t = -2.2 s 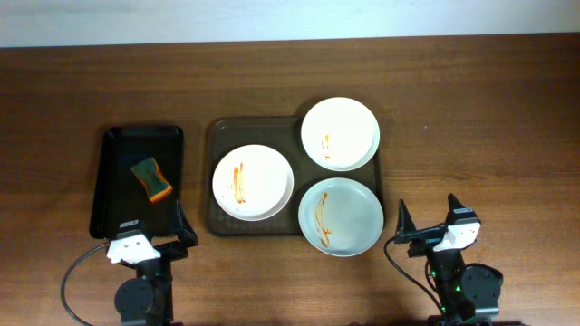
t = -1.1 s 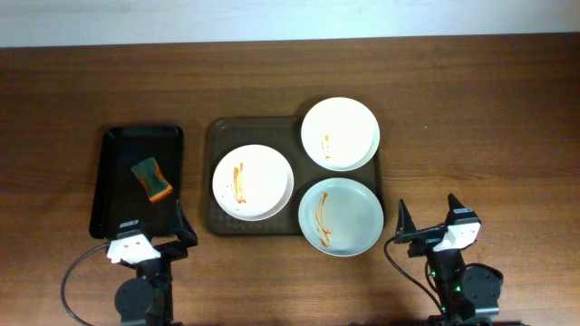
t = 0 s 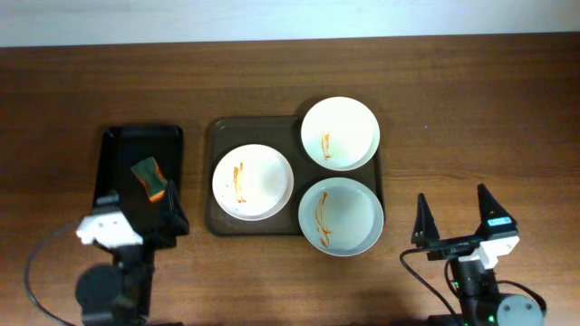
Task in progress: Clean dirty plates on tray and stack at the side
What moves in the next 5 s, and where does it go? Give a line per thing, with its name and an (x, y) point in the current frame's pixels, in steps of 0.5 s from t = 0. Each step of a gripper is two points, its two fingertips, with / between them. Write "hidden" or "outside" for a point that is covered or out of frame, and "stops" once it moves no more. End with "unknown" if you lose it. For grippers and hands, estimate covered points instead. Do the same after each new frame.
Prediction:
green and orange sponge: (151, 179) (151, 179) (151, 179) (151, 179) (156, 183) (197, 184) (246, 184) (240, 189) (235, 180) (239, 199) (237, 194)
robot's left gripper: (115, 190)/(167, 180) (138, 151)/(185, 143) (123, 144)/(168, 132) (122, 160)/(160, 147) (154, 184)/(156, 183) (221, 156)/(221, 156) (251, 178)/(251, 178) (257, 196)/(257, 196) (225, 186)/(225, 186) (239, 193)/(239, 193) (233, 187)/(234, 186)
robot's right gripper: (423, 193)/(479, 184) (376, 124)/(413, 116) (280, 168)/(296, 167) (282, 180)/(282, 180) (282, 179)/(282, 179) (287, 175)/(288, 175) (287, 175)/(288, 175) stops

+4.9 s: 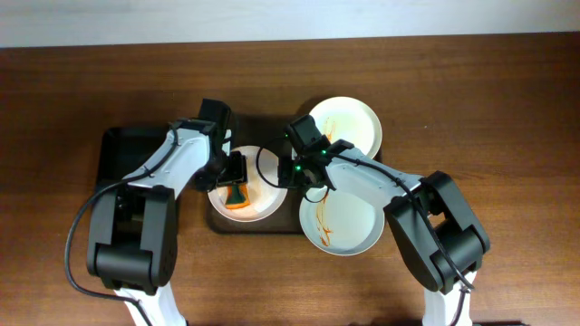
green and orange sponge: (237, 194) (237, 195) (235, 188) (234, 189) (218, 173) (183, 129) (138, 138) (92, 146) (97, 145) (151, 130) (198, 126)
pinkish white plate: (247, 184) (247, 184) (247, 184) (247, 184) (252, 179) (264, 166) (207, 158) (150, 150) (170, 128) (293, 128) (437, 161)
robot's left gripper: (218, 188)/(244, 184) (217, 191)/(252, 187) (225, 190)/(252, 187) (233, 177)/(233, 177) (233, 181)/(233, 181) (182, 118)/(182, 118) (96, 134)/(96, 134) (83, 138)/(83, 138) (82, 137)/(82, 137) (135, 118)/(135, 118) (199, 113)/(199, 113)
robot's right gripper: (284, 179)/(285, 179) (285, 179)/(285, 179) (285, 179)/(285, 179) (285, 179)/(285, 179) (285, 178)/(285, 178) (301, 154)/(302, 154) (233, 131)/(233, 131) (174, 128)/(175, 127) (195, 91)/(195, 90) (322, 111)/(323, 111) (496, 175)/(498, 177)

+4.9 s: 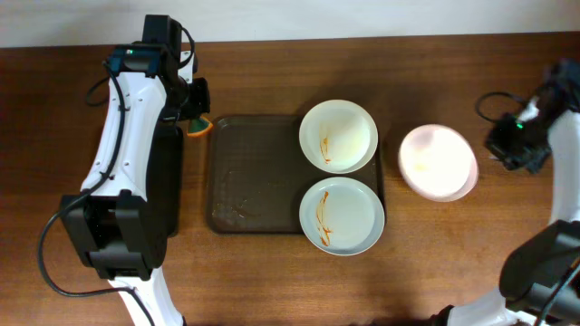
green and orange sponge: (198, 126) (198, 126) (198, 126) (198, 127) (198, 129) (198, 132) (209, 151) (239, 191) (240, 178) (236, 178) (262, 200)
pale blue plate: (341, 216) (341, 216) (341, 216) (317, 212) (293, 208) (271, 201) (256, 185) (254, 186) (252, 188) stops
robot's left gripper: (199, 113)/(199, 113) (199, 113)/(199, 113) (199, 113)/(199, 113) (199, 118)/(199, 118) (199, 118)/(199, 118) (199, 118)/(199, 118) (208, 141)/(208, 141) (247, 205)/(247, 205) (229, 184)/(229, 184) (232, 168)/(232, 168) (264, 195)/(264, 195)
robot's right gripper: (494, 158)/(494, 158) (441, 160)/(445, 161) (448, 174)/(459, 181) (378, 191)/(392, 193) (373, 220)/(382, 221) (300, 187)/(300, 187) (292, 187)/(293, 188) stops

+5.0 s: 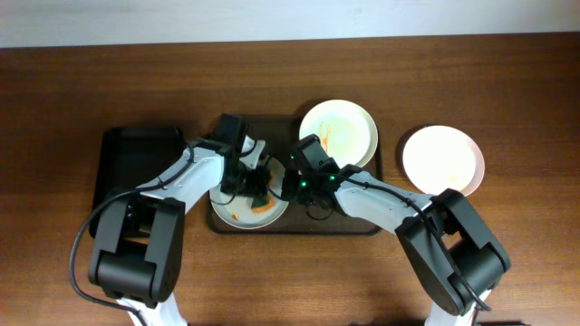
green and orange sponge: (262, 200) (256, 212) (222, 211) (213, 166) (162, 139) (165, 137) (168, 135) (191, 155) (234, 192) (236, 168) (216, 139)
pale blue plate: (249, 190) (249, 190) (247, 193) (247, 189) (253, 183) (254, 187) (254, 191) (255, 187) (256, 172) (256, 163) (256, 168)
robot's left gripper: (264, 195)/(264, 195) (262, 214)/(262, 214) (222, 207)/(222, 207) (212, 160)/(212, 160) (161, 128)/(161, 128) (163, 126)/(163, 126) (168, 124)/(168, 124) (170, 122)/(170, 122) (241, 186)/(241, 186) (230, 149)/(230, 149) (239, 135)/(239, 135)
robot's right gripper: (288, 190)/(288, 190) (288, 190)/(288, 190) (286, 191)/(286, 191) (287, 190)/(287, 190) (290, 172)/(290, 172) (293, 140)/(293, 140) (276, 183)/(296, 182) (283, 178)/(284, 178) (294, 178)/(294, 178) stops

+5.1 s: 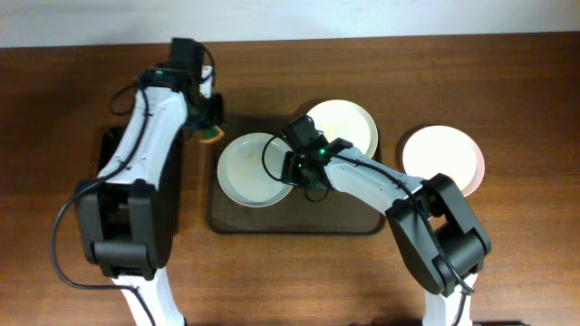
green and orange sponge: (211, 133) (194, 127) (194, 127) (194, 127) (194, 127) (194, 127) (203, 136) (211, 145) (237, 142) (275, 131) (269, 180)
pale blue plate: (256, 169) (296, 137) (324, 151) (442, 160) stops
cream white plate: (338, 136) (338, 136) (338, 136) (338, 136) (340, 137) (284, 182) (283, 175) (282, 168) (281, 164) (280, 162) (279, 169)
robot's left gripper: (214, 121)/(214, 121) (194, 114)/(194, 114) (194, 114)/(194, 114) (194, 115)/(194, 115) (194, 115)/(194, 115) (194, 115)/(194, 115) (193, 117)/(193, 117) (213, 126)/(213, 126) (217, 136)/(217, 136) (276, 130)/(276, 130) (266, 186)/(266, 186)
robot's right gripper: (295, 177)/(295, 177) (325, 143)/(326, 143) (365, 144)/(365, 144) (477, 170)/(491, 182) (368, 157)/(375, 158) (306, 167)/(327, 171) (318, 171)/(318, 171) (319, 174)/(319, 174) (325, 164)/(325, 164) (317, 170)/(317, 170) (317, 170)/(317, 170)

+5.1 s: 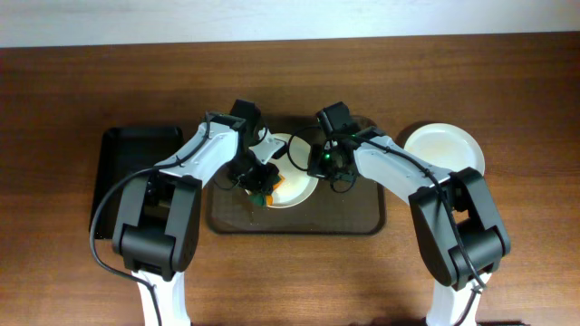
green and orange sponge: (266, 191) (261, 161) (253, 167) (262, 157) (265, 152) (249, 141) (233, 131) (212, 131) (184, 147) (156, 164) (139, 174)
cream white plate: (279, 170) (278, 170) (271, 172) (265, 171) (271, 170) (288, 159) (306, 148) (333, 144) (376, 151) (418, 158) (444, 162)
robot's left gripper: (272, 194)/(272, 194) (263, 150)/(263, 150) (284, 181)/(284, 181) (243, 184)/(243, 184) (236, 165)/(236, 165) (270, 157)/(270, 157) (229, 111)/(229, 111) (229, 111)/(229, 111) (229, 111)/(229, 111) (147, 169)/(147, 169) (142, 99)/(186, 87)
robot's right gripper: (316, 170)/(316, 170) (316, 171)/(316, 171) (307, 179)/(307, 179) (300, 182)/(301, 182) (300, 182)/(300, 182) (300, 183)/(300, 183) (355, 146)/(356, 146) (388, 150)/(388, 150) (467, 172)/(484, 185) (402, 137)/(432, 146) (431, 108)/(482, 119)

